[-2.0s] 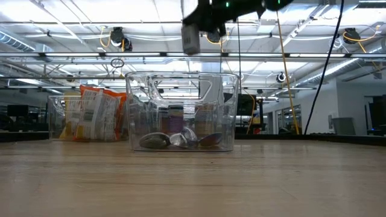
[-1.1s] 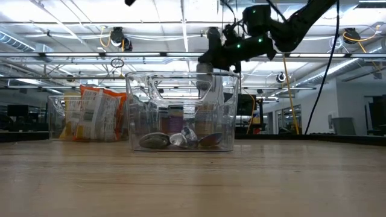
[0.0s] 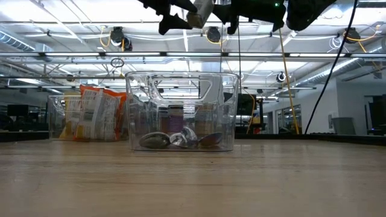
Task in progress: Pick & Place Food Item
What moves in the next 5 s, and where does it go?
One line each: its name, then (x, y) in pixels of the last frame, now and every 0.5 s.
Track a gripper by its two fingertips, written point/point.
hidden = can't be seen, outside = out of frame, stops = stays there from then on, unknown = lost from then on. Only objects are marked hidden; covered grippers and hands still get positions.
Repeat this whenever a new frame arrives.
spice jar with white label: (201, 9) (204, 1) (205, 0) (206, 0) hidden hidden hidden (189, 0) (178, 0) (174, 4) (176, 10)
robot's left gripper: (193, 27)/(196, 11) (199, 17)/(200, 3) (202, 12)/outside (205, 1)/outside outside outside outside (190, 3)/outside (166, 4)/outside (159, 14)/outside (159, 23)/(159, 8)
robot's right gripper: outside/(207, 4) outside outside outside outside outside outside outside outside outside outside/(197, 1)

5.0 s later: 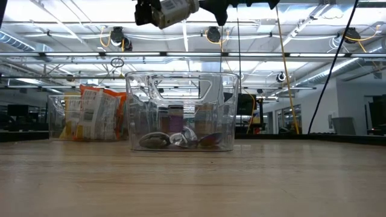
spice jar with white label: (176, 10) (176, 11) (177, 12) (178, 11) (178, 11) (180, 16) (187, 34) (184, 66) (200, 86) (203, 107) (205, 113)
robot's left gripper: (159, 23)/(159, 8) (160, 25)/(160, 10) (161, 26)/(160, 12) (161, 25)/(161, 11) (162, 24)/(161, 9) (166, 28)/(168, 1) outside outside outside outside outside
robot's right gripper: outside/(197, 1) outside/(190, 11) outside/(189, 9) outside/(187, 8) outside/(187, 7) outside/(188, 10) (195, 13)/(195, 24) (184, 46)/(186, 53) (195, 71)/(198, 73) (198, 89)/(200, 91) (200, 101)/(203, 102)

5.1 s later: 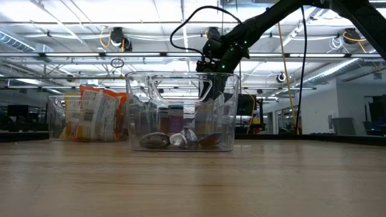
robot's left gripper: outside outside outside outside outside (92, 3)/outside (87, 18)/outside (87, 42)/(94, 19) (91, 58)/(97, 36) (100, 73)/(105, 50) (100, 77)/(106, 55)
robot's right gripper: (200, 101)/(203, 103) (200, 101)/(204, 103) (197, 87)/(201, 90) (192, 59)/(198, 64) (206, 16)/(209, 21) (239, 11)/(241, 14) (267, 43)/(267, 45) (282, 57)/(282, 59) (284, 73)/(284, 74) stops

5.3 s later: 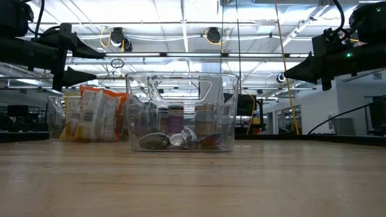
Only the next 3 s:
robot's right gripper: (284, 75)/(284, 75) (286, 83)/(287, 83) (289, 87)/(289, 88) stops

